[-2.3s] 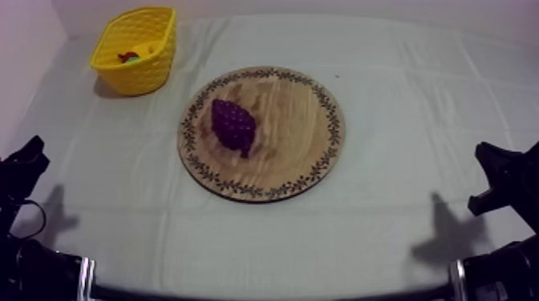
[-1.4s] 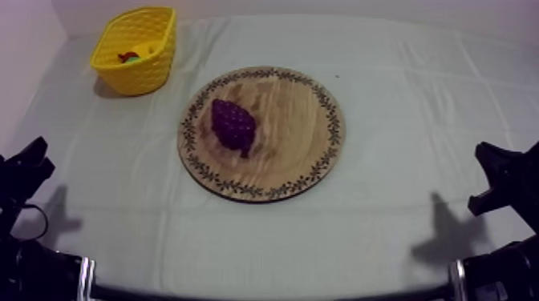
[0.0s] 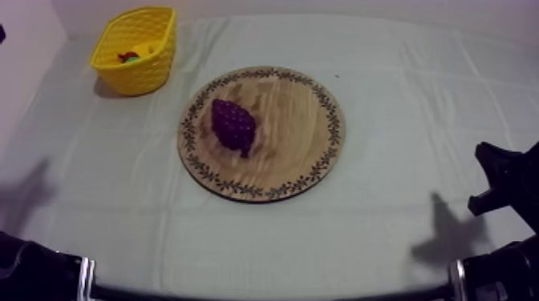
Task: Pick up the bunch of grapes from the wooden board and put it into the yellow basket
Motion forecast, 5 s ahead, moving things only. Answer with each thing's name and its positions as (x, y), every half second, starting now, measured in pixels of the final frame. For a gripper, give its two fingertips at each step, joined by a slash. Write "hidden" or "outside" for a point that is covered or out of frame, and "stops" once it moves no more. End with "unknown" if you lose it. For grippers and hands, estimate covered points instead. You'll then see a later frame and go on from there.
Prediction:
robot's left gripper: (6, 36)/(6, 36) outside outside (194, 5)/(194, 5) (211, 56)/(211, 56) (195, 69)/(229, 68) (178, 83)/(241, 77) (184, 109)/(242, 105) (199, 119)/(254, 115) (207, 124)/(259, 122) (216, 123)/(253, 123)

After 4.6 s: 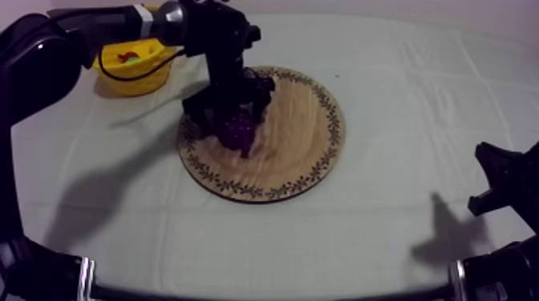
purple bunch of grapes: (233, 126) (233, 128) (207, 102) (126, 85) (88, 23) (113, 24) (130, 28) (136, 37) (141, 42) stops
robot's left gripper: (208, 125)/(259, 123) (215, 121)/(252, 121) (190, 102)/(229, 103) (116, 83)/(154, 80) (80, 25)/(114, 16) (106, 2)/outside (127, 34)/(155, 33) (116, 31)/(158, 25) (83, 1)/outside outside (3, 39)/(3, 39)

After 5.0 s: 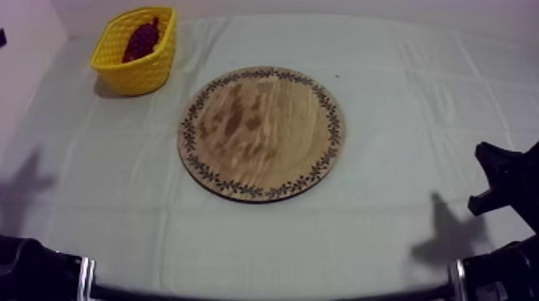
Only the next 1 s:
robot's left gripper: (3, 39)/(3, 39) (29, 114)/(29, 114) (46, 143)/(46, 143)

